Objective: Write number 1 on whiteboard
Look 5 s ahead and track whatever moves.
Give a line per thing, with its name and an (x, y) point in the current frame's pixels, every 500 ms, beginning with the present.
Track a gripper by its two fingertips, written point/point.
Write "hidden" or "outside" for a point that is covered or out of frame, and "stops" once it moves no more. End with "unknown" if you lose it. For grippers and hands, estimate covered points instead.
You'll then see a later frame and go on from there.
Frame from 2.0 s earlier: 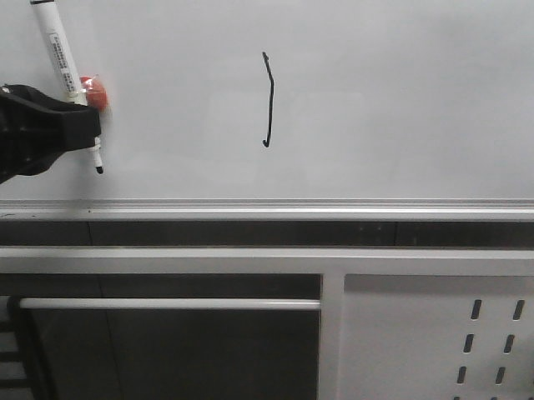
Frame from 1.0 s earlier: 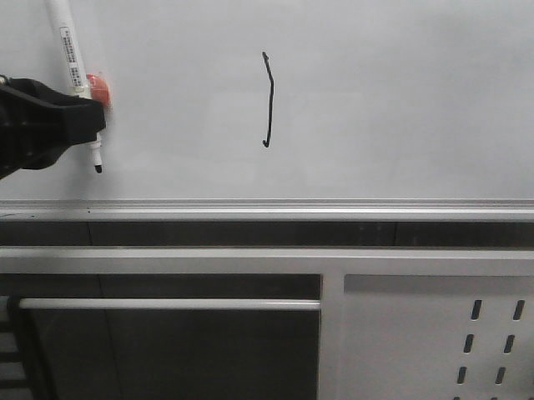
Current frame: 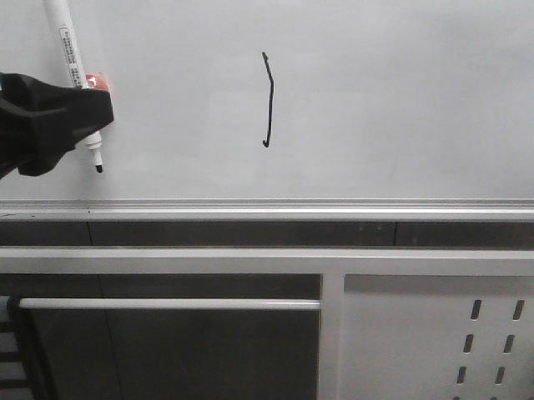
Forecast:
black gripper: (110, 106)/(73, 103) (43, 186)/(4, 182) (13, 123)/(0, 123) outside outside outside outside outside outside outside outside

